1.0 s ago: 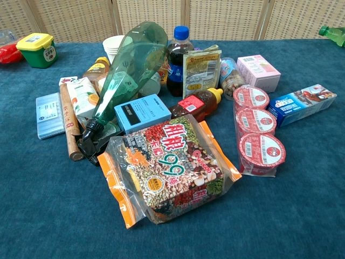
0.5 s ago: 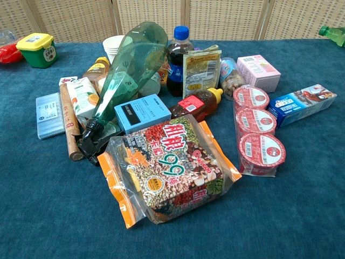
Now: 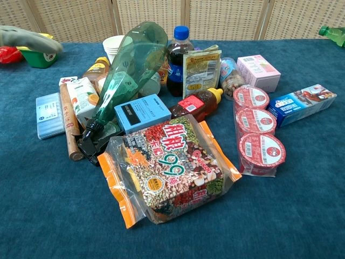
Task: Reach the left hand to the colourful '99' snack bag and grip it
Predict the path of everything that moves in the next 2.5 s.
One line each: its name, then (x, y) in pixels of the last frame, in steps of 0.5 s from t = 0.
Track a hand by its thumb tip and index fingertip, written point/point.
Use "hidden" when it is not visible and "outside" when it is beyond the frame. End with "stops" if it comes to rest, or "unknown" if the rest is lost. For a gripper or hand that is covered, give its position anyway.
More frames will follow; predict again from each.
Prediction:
colourful '99' snack bag: (170, 169) (170, 169) (170, 169) (170, 169) (167, 173) (173, 151)
five-fingered robot hand: (0, 100)/(57, 51) (64, 141)/(147, 85) (98, 166)/(189, 125) (122, 179)/(211, 147) (130, 183)/(195, 163) (143, 159)/(195, 132)

